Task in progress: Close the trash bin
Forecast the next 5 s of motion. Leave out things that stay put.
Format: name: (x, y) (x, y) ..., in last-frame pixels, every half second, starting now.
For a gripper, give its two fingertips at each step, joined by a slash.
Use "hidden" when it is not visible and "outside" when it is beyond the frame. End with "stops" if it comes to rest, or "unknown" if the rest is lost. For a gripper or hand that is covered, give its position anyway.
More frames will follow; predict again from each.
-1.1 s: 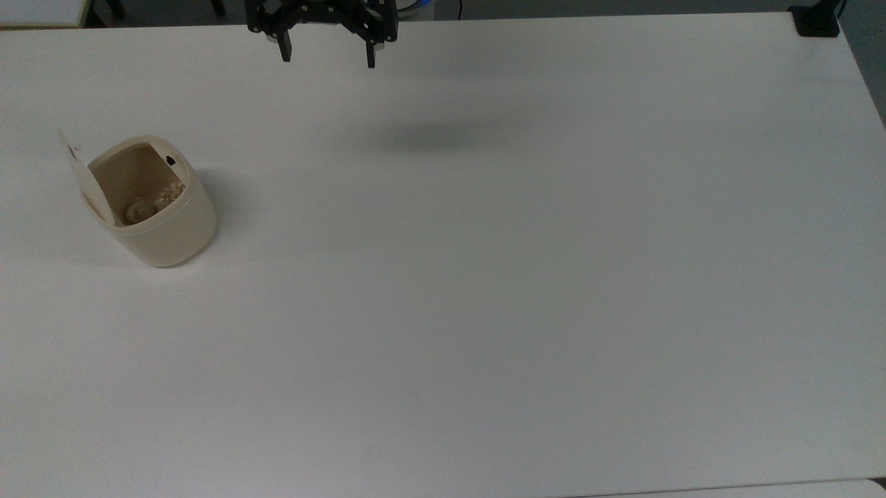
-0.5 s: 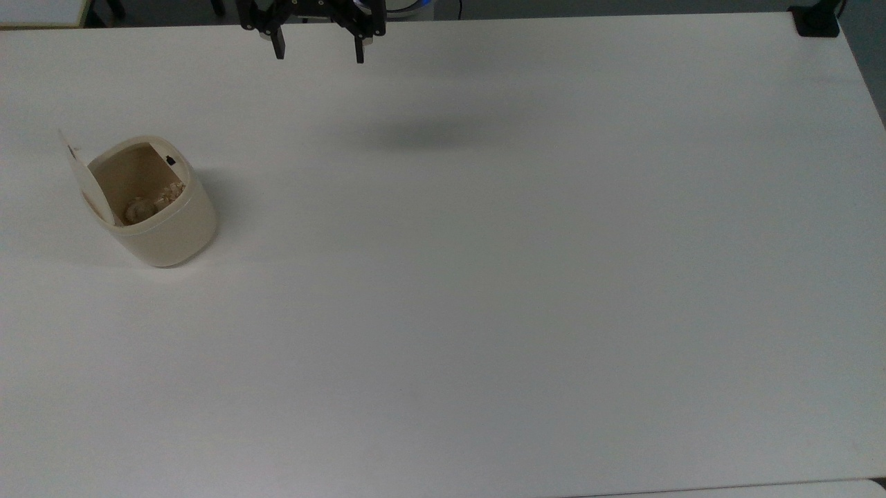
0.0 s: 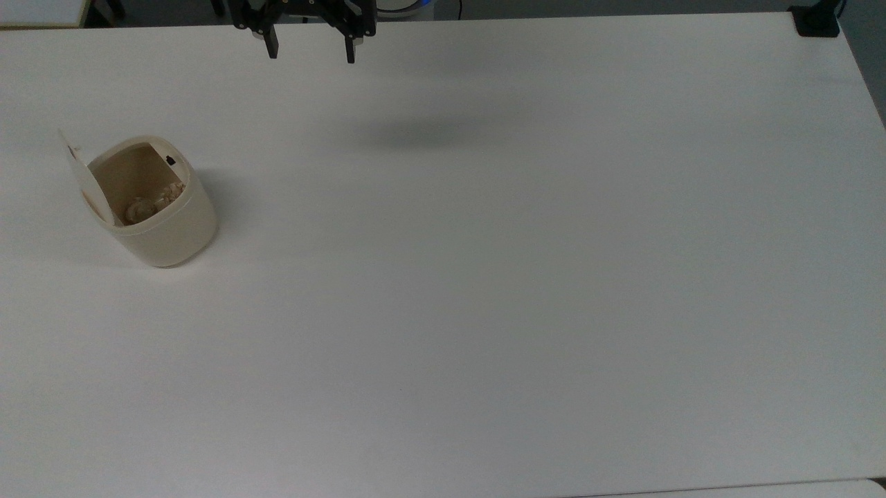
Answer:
gripper: (278, 53)/(349, 57) (290, 59)/(318, 61) (240, 61)/(266, 65) (168, 87)/(182, 93) (59, 102)/(59, 102) (32, 136)/(32, 137) (36, 148)/(37, 149) (88, 169)/(88, 170) (157, 169)/(158, 170) (183, 179)/(183, 180) (175, 185)/(175, 185)

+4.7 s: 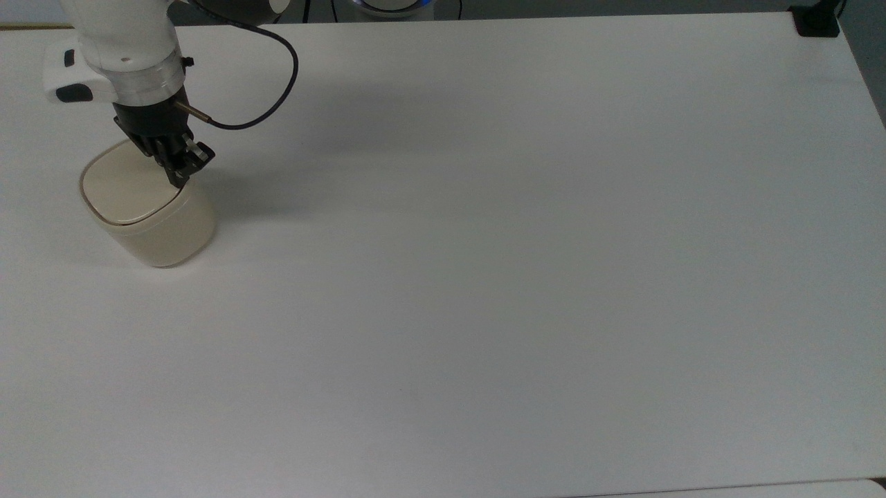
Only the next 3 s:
cream trash bin with hinged lid: (148, 201) (137, 205) (127, 202) stops
gripper: (182, 179)/(182, 180) (171, 184)/(171, 185) (152, 176)/(153, 176) (146, 161)/(147, 162) (146, 159)/(146, 159) (146, 160)/(147, 160) (153, 142)/(166, 148)

